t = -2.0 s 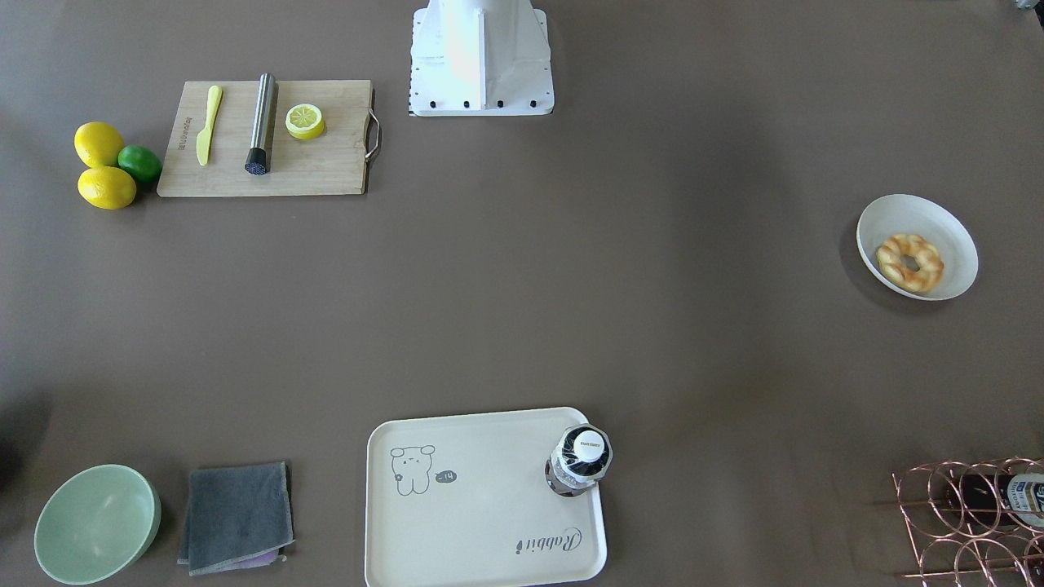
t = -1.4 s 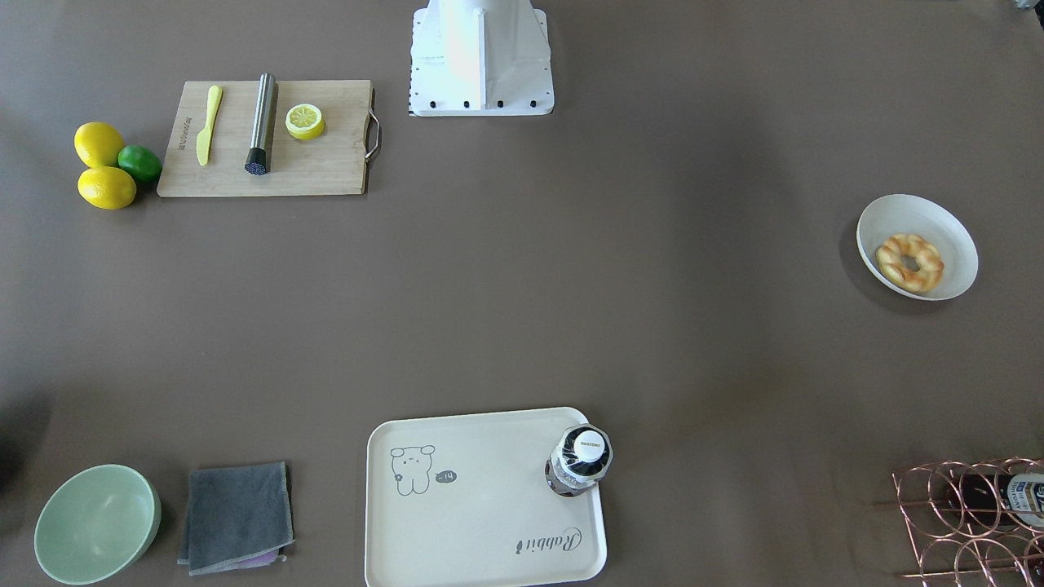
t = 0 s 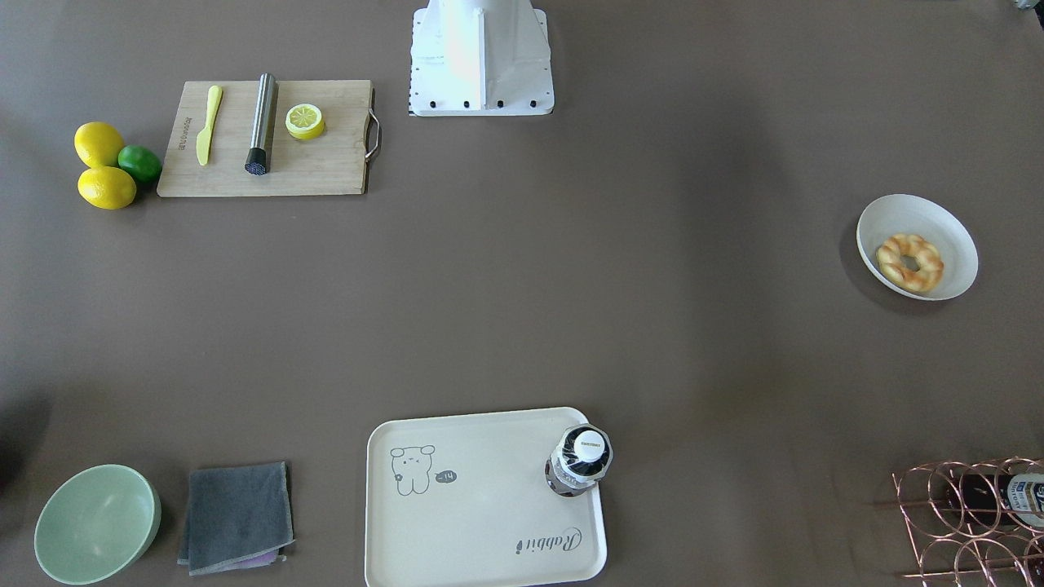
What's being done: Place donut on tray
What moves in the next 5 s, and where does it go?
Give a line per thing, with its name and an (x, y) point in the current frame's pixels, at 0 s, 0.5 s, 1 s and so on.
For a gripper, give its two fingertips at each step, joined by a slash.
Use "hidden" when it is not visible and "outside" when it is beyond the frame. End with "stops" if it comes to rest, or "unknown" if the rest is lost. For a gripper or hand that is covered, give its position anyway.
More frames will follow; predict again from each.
robot's left gripper: outside outside outside outside outside/(1011, 247) (1042, 270)/(992, 265) (1011, 271)/(966, 265) (1000, 271)/(958, 265) (992, 270)/(956, 265) (988, 270)/(957, 265) (977, 269)/(962, 267)

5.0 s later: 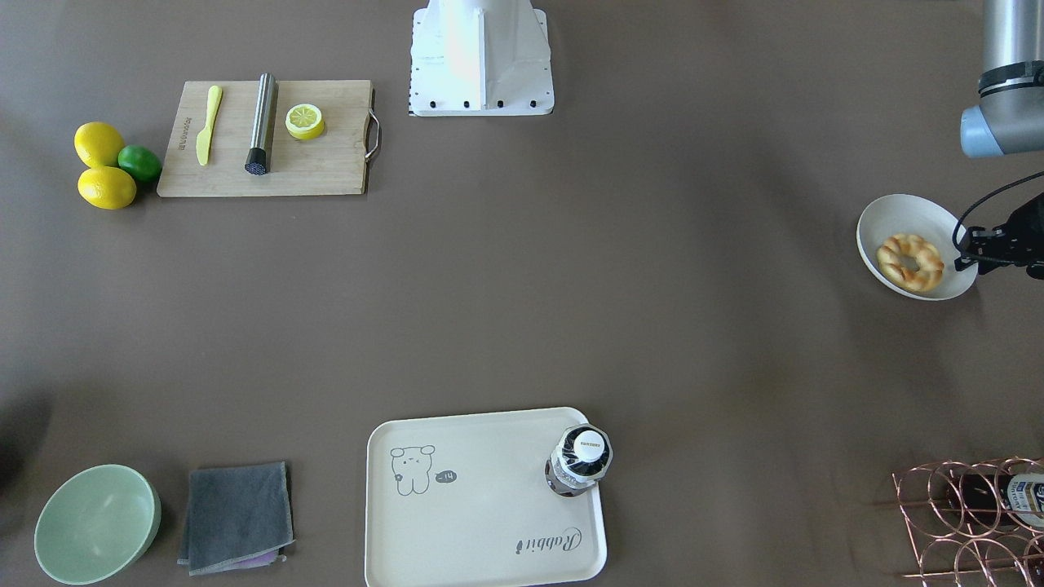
white bowl: (917, 246) (899, 254) (849, 270) (766, 282) (622, 280) (570, 268) (518, 256) (501, 243) (502, 232) (507, 222) (505, 219)
golden braided donut: (910, 263) (894, 271) (847, 291) (767, 307) (625, 306) (575, 293) (524, 281) (507, 268) (509, 258) (514, 248) (511, 245)
robot's left gripper: (977, 269)/(962, 267) (953, 265)/(948, 264) (926, 279)/(924, 279) (830, 274)/(828, 273) (674, 264)/(671, 264) (585, 242)/(583, 242) (571, 233)/(568, 233) (567, 223)/(565, 223) (570, 212)/(567, 212) (575, 207)/(573, 207) (573, 202)/(571, 202)
robot's right gripper: outside outside outside (104, 273)/(31, 280) (298, 255)/(231, 253) (417, 215)/(355, 211) (452, 195)/(392, 191) (456, 193)/(401, 190) (451, 197)/(403, 193) (444, 201)/(406, 198) (441, 205)/(404, 202)

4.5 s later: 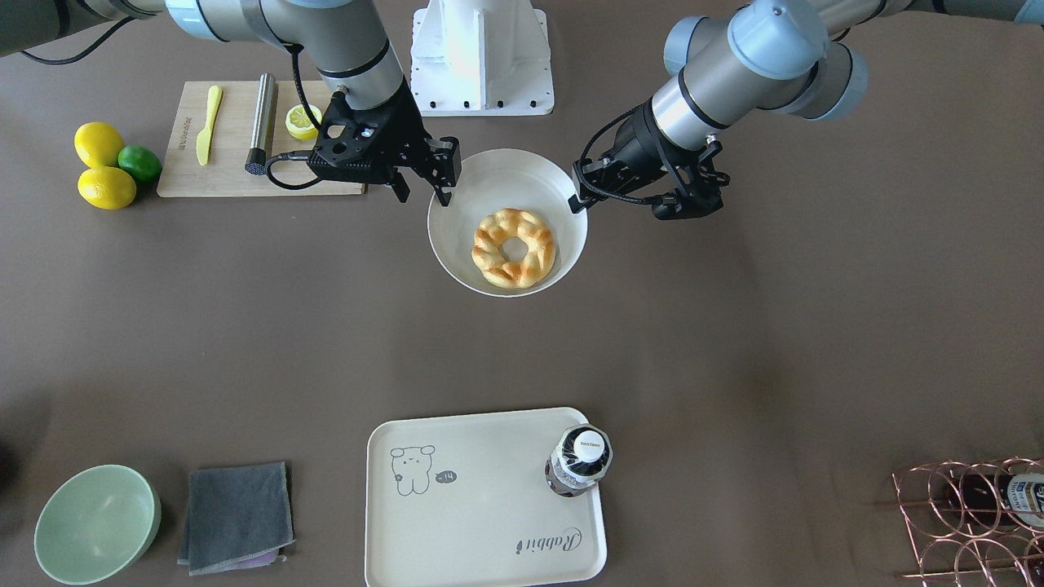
white bowl: (507, 222) (505, 219) (502, 216) (499, 214) (492, 230) (484, 247) (469, 312) (450, 407) (450, 448) (449, 489) (451, 511)
golden braided donut: (514, 248) (511, 245) (508, 241) (506, 238) (497, 255) (488, 273) (469, 339) (447, 433) (444, 475) (442, 517) (443, 539)
robot's left gripper: (575, 207)/(573, 207) (573, 202)/(571, 202) (570, 200)/(568, 200) (569, 196)/(566, 196) (586, 197)/(554, 197) (627, 201)/(579, 204) (696, 174)/(653, 177) (735, 147)/(696, 150) (758, 147)/(720, 151) (770, 150)/(731, 152) (772, 151)/(732, 153)
robot's right gripper: (444, 201)/(406, 198) (441, 205)/(404, 202) (428, 206)/(418, 205) (423, 207)/(421, 206) (424, 207)/(422, 206) (409, 226)/(408, 225) (382, 319)/(380, 319) (376, 402)/(375, 402) (387, 436)/(385, 435) (397, 452)/(396, 451) (401, 461)/(400, 460)

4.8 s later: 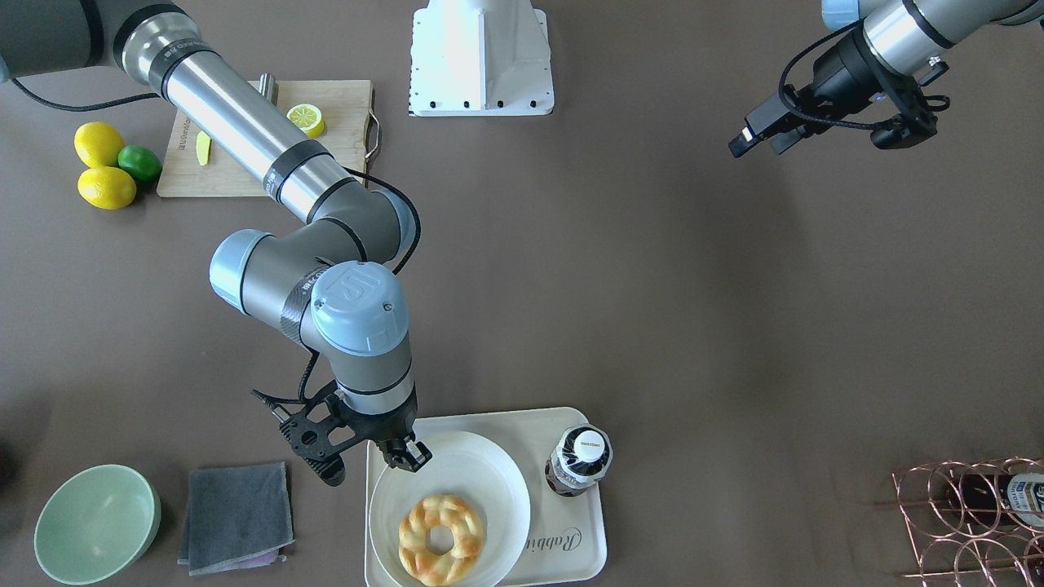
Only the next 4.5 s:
robot's left gripper: (771, 150)/(732, 153) (772, 152)/(732, 153) (775, 151)/(736, 152) (779, 154)/(739, 153) (829, 178)/(781, 166) (961, 208)/(901, 192) outside/(1022, 191) outside stops
robot's right gripper: (395, 460)/(394, 459) (413, 457)/(412, 456) (423, 466)/(412, 453) (424, 469)/(369, 430) (330, 402)/(256, 388) (202, 355)/(122, 354) (92, 320)/(7, 327) outside outside outside

